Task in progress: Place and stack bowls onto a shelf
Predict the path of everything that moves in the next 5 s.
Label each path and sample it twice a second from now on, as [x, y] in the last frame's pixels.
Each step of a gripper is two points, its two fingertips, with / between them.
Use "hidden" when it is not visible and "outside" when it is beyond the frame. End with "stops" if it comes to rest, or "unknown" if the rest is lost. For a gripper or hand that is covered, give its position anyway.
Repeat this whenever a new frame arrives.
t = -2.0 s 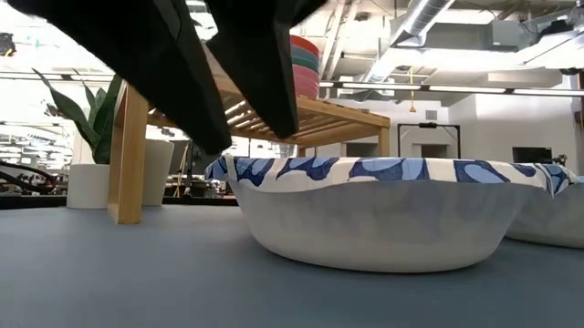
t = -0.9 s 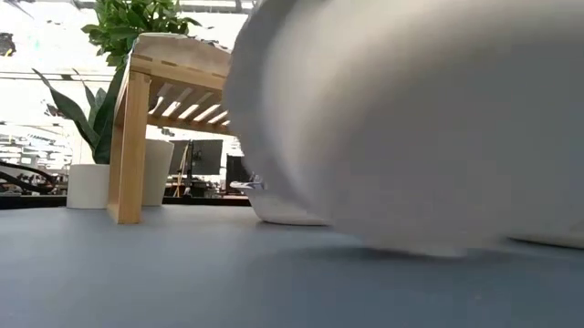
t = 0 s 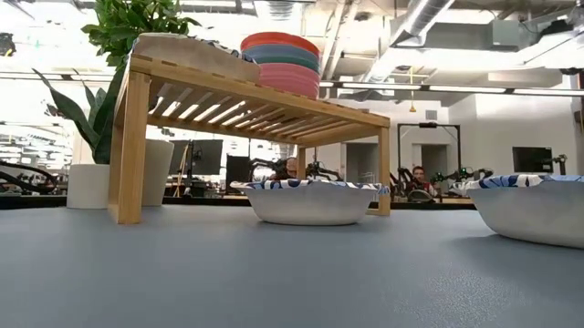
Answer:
white paper bowl with blue patterned rim: hidden hidden hidden [254, 4] [224, 13] [193, 22] [187, 35] stops

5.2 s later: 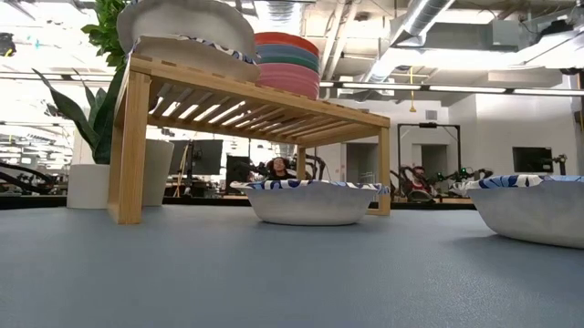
white paper bowl with blue patterned rim: [186, 36] [186, 36] [186, 36] [186, 43] [186, 51] stops
robot's left gripper: outside outside outside outside outside outside outside outside outside [379, 10]/outside [356, 59]/[370, 57]

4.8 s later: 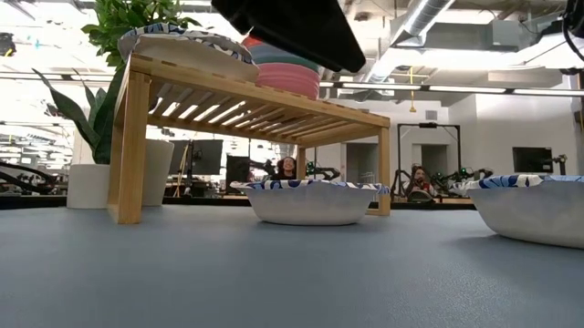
white paper bowl with blue patterned rim: [310, 201] [310, 201] [310, 201] [310, 201] [310, 201] [310, 201] [314, 201] [335, 199] [356, 115] [344, 19] hidden
robot's left gripper: [358, 31]/[374, 25] [353, 90]/[367, 95] [346, 105]/[359, 115] [338, 111]/[352, 123] [321, 121]/[331, 136] [308, 137]/[314, 154] [302, 161]/[305, 169] [307, 175]/[307, 175] [347, 58]/[347, 58] outside outside

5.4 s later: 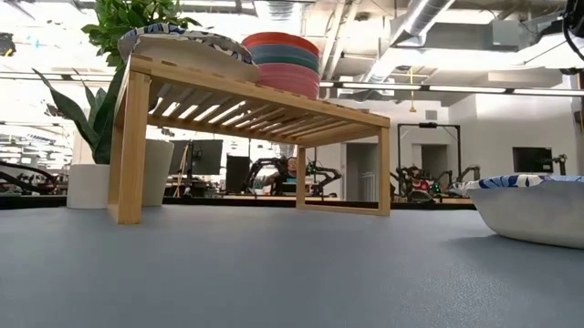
white paper bowl with blue patterned rim: hidden hidden hidden [178, 8] [184, 31] [184, 42] [184, 48] stops
white paper bowl with blue patterned rim: [558, 210] [558, 210] [558, 210] [558, 210] [558, 210] [558, 210] [558, 210] [558, 210] [558, 210] [558, 210] [577, 159]
robot's left gripper: outside outside outside outside outside [189, 9]/[186, 8] [189, 11]/[179, 5] outside outside outside outside

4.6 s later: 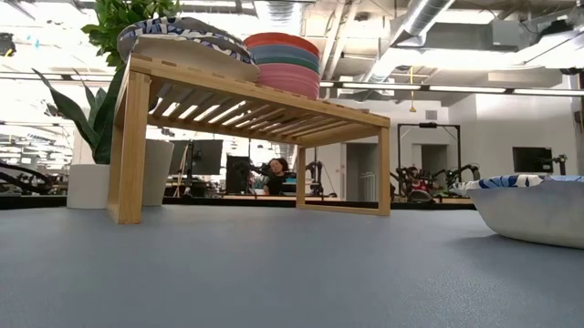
white paper bowl with blue patterned rim: [558, 210] [573, 169] [557, 211] [557, 211] [559, 206] [566, 190] [549, 203] [536, 206] [523, 210] [518, 211] [518, 211]
robot's right gripper: outside outside outside outside outside outside outside outside outside outside [567, 115]/[553, 107]

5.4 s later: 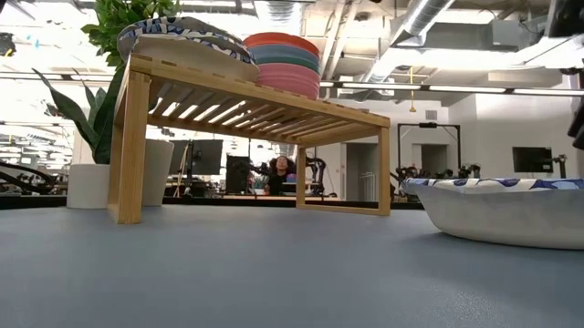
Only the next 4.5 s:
white paper bowl with blue patterned rim: [518, 211] [518, 211] [518, 211] [518, 211] [518, 211] [518, 211] [488, 211] [414, 210] [375, 210] [376, 210]
robot's left gripper: outside outside outside outside outside outside outside [437, 2]/outside outside [286, 40]/outside
robot's right gripper: [574, 136]/[568, 127] [578, 171]/[574, 161] [515, 176]/[507, 168] [496, 157]/[494, 149] [548, 174]/[551, 168] [504, 168]/[509, 163] [575, 227]/[577, 222] [479, 182]/[480, 183] [474, 183]/[475, 183] [483, 183]/[482, 184]

